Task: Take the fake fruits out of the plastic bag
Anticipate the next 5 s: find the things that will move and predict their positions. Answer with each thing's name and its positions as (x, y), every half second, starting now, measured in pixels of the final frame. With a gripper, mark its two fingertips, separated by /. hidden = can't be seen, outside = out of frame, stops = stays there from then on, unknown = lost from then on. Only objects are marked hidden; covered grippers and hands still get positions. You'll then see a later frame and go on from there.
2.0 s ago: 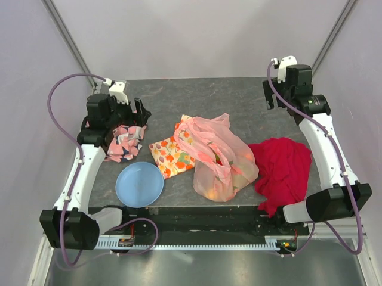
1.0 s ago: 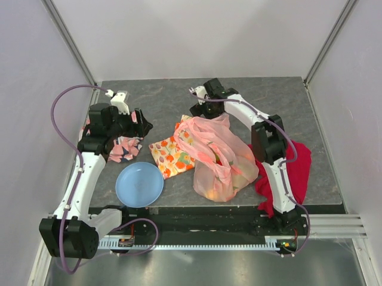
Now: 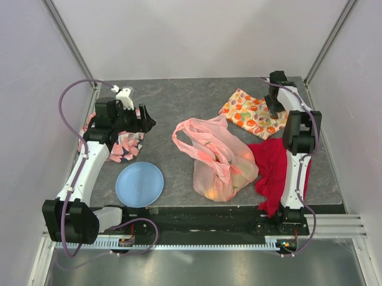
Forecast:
pink plastic bag: (217, 157) (217, 157) (218, 156) (217, 157) (217, 157) (217, 157) (199, 128) (176, 82) (182, 99) (183, 101) (184, 101)
orange floral cloth: (253, 115) (254, 113) (251, 107) (244, 95) (243, 91) stops
red cloth: (282, 173) (282, 173) (280, 150) (282, 130) (283, 124) stops
red apple: hidden hidden hidden hidden hidden hidden (206, 151) (176, 86) (188, 96) (190, 110) (190, 111)
green pear: (239, 178) (239, 178) (239, 178) (239, 178) (239, 178) (239, 178) (220, 149) (187, 88) (201, 100) (203, 103) (203, 104)
round orange fruit: (246, 157) (246, 157) (246, 157) (246, 157) (246, 157) (246, 157) hidden (187, 77) (197, 83) (196, 89) (196, 89)
yellow mango: (213, 193) (213, 193) (213, 193) (213, 193) (213, 193) (213, 193) (195, 165) (166, 107) (171, 109) stops
green grapes: hidden hidden hidden hidden hidden hidden hidden (174, 80) (171, 95) (181, 91) (181, 91)
robot's left gripper: (140, 121)/(155, 122) (143, 120)/(158, 121) (167, 122)/(180, 129) (163, 125)/(176, 131) (163, 133)/(173, 143) (173, 130)/(176, 131) (171, 82)/(171, 82) (157, 57)/(157, 57) (153, 100)/(157, 100) stops
robot's right gripper: (279, 117)/(295, 111) (290, 137)/(304, 126) (286, 157)/(288, 156) (262, 106)/(274, 101) (213, 130)/(217, 114) (191, 139)/(193, 126) (195, 81)/(195, 81) (207, 65)/(207, 65) (209, 109)/(219, 97) (183, 131)/(184, 121) (161, 177)/(161, 176)

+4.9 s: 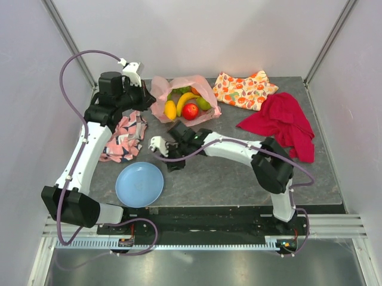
pink plastic bag: (184, 101) (185, 102) (185, 103) (185, 103) (187, 104) (188, 105) (191, 117) (189, 122) (183, 120) (182, 119) (180, 119)
blue plate: (140, 185) (151, 180) (188, 170) (211, 164) stops
red apple: (190, 111) (189, 109) (189, 108) (189, 108) (189, 108) (191, 111) (192, 123) (191, 130) (190, 130) (187, 128) (202, 131)
green pear: (203, 104) (203, 104) (203, 104) (203, 104) (203, 104) hidden (197, 121) hidden hidden hidden (196, 117)
round orange fruit: (196, 89) (196, 89) (196, 89) (196, 89) (197, 90) hidden hidden hidden hidden hidden (192, 100)
yellow banana: (184, 101) (184, 101) (184, 101) (184, 101) (183, 102) (183, 109) hidden hidden (178, 124) (178, 122) (179, 120)
yellow mango: (170, 110) (170, 112) (170, 113) (170, 113) (171, 113) (173, 117) (177, 128) (176, 135) (172, 138) stops
robot's left gripper: (156, 99)/(156, 99) (155, 103)/(155, 103) (156, 103)/(156, 103) (154, 104)/(161, 105) (156, 108)/(166, 112) (174, 123)/(174, 123) (166, 129)/(166, 129) (164, 127)/(164, 127) (164, 126)/(164, 126) (165, 126)/(165, 126) (165, 122)/(165, 122)
robot's right gripper: (169, 170)/(169, 169) (160, 177)/(160, 177) (205, 164)/(205, 164) (221, 155)/(223, 151) (195, 121)/(201, 114) (212, 120)/(220, 114) (214, 123)/(220, 116) (192, 136)/(196, 127) (187, 138)/(198, 128) (185, 132)/(193, 126) (202, 133)/(209, 121)

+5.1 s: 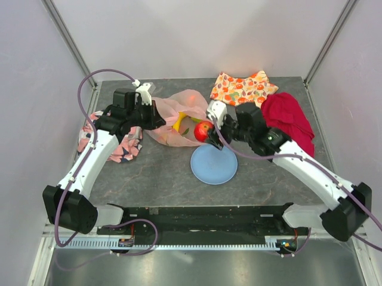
red apple: (204, 131) (222, 156) (217, 150) (201, 159) (204, 168) stops
robot's right gripper: (206, 139)/(213, 127) (224, 162)/(230, 150) (212, 144)/(220, 129) (195, 136)/(197, 132) (198, 114)/(202, 109) (196, 121)/(206, 109) (201, 119)/(204, 116) (202, 117)/(205, 114) (200, 119)/(206, 111) (225, 133)/(227, 129) (235, 139)/(237, 134)

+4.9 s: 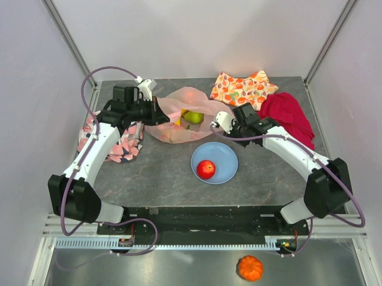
pink plastic bag: (186, 116) (187, 116) (187, 116) (195, 120) (206, 124) (203, 122) (201, 120) stops
green pear: (193, 117) (193, 117) (193, 117) (201, 119) (211, 123) (215, 122) (216, 121) (217, 122) (220, 117) (216, 140) (211, 153)
round orange fruit: (189, 97) (189, 97) (189, 97) hidden hidden hidden hidden hidden (210, 108) stops
yellow banana: (181, 116) (181, 116) (181, 115) (189, 118) (199, 123) (203, 121) (203, 119) stops
yellow mango: (169, 134) (169, 134) (169, 134) (178, 133) (189, 132) stops
robot's left gripper: (169, 120)/(169, 120) (169, 116)/(169, 116) (169, 113)/(169, 113) (175, 116)/(175, 116) (181, 118)/(181, 118) (182, 114)/(182, 114) (183, 115)/(183, 115) (183, 115)/(183, 115) (183, 112)/(183, 112) (183, 111)/(183, 111) (180, 111)/(180, 111)
robot's right gripper: (238, 142)/(240, 137) (209, 120)/(212, 113) (199, 119)/(202, 113) (253, 136)/(258, 132) (219, 127)/(222, 122) (209, 125)/(219, 112) (210, 125)/(221, 112) (216, 130)/(224, 121) (218, 111)/(228, 98) (221, 157)/(226, 143) (213, 161)/(216, 148)

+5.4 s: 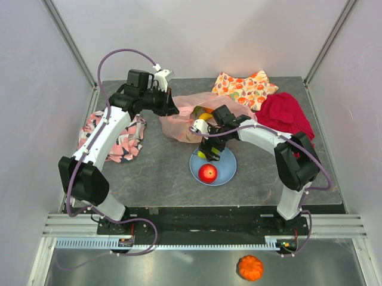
pink plastic bag: (203, 117) (204, 118) (201, 119) (213, 122) (219, 124) (216, 121) (212, 118) (212, 117) (215, 115) stops
round orange fruit: (211, 108) (211, 108) hidden hidden hidden (227, 109) (227, 109) (229, 108) (231, 130) (231, 155) (229, 157)
yellow banana: (205, 118) (205, 118) (205, 118) (215, 121) (219, 122) stops
yellow mango: (192, 132) (192, 132) (192, 132) (201, 134) (206, 135) stops
green grapes: (200, 111) (200, 111) (200, 111) hidden (211, 114) (211, 112) (211, 110) (211, 109) (213, 109) (212, 110) (211, 113)
robot's left gripper: (179, 112)/(179, 112) (179, 118)/(179, 118) (181, 112)/(181, 112) (191, 114)/(191, 114) (197, 112)/(197, 112) (196, 111)/(196, 111) (197, 111)/(197, 111) (198, 112)/(198, 112) (197, 109)/(197, 109) (196, 111)/(196, 111) (195, 112)/(195, 112)
robot's right gripper: (208, 160)/(212, 144) (223, 133)/(230, 116) (214, 125)/(220, 117) (254, 141)/(265, 135) (229, 128)/(236, 120) (220, 119)/(230, 111) (220, 109)/(234, 100) (221, 111)/(232, 104) (224, 139)/(231, 125) (221, 158)/(225, 146) (218, 148)/(222, 134)

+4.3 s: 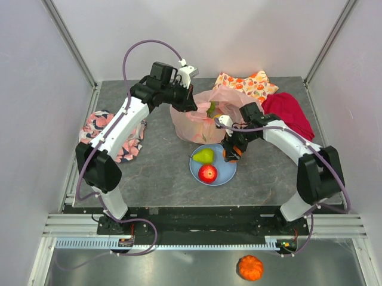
pink plastic bag: (214, 114) (215, 116) (216, 118) (217, 119) (215, 117) (219, 120) (216, 122) (213, 121) (210, 119) (213, 120) (213, 120)
yellow banana: (220, 119) (219, 119) (218, 120) (217, 120) (216, 121) (217, 121) (214, 124) stops
green grapes: (213, 109) (212, 112) (211, 114) (210, 116) (209, 117) (209, 117) (209, 118) (208, 115) (207, 112) hidden hidden
robot's left gripper: (197, 109)/(197, 109) (195, 111)/(195, 111) (191, 121)/(191, 121) (190, 120)/(190, 120) (189, 117)/(189, 117) (189, 118)/(189, 118) (188, 118)/(188, 118) (188, 118)/(188, 118) (189, 117)/(189, 117) (189, 116)/(189, 116) (186, 126)/(186, 126)
robot's right gripper: (225, 160)/(230, 148) (218, 156)/(222, 143) (219, 117)/(225, 101) (221, 139)/(227, 131) (226, 145)/(231, 132) (221, 123)/(225, 117) (221, 137)/(225, 129) (216, 122)/(221, 111) (218, 119)/(219, 115) (236, 135)/(236, 135) (224, 125)/(227, 120)

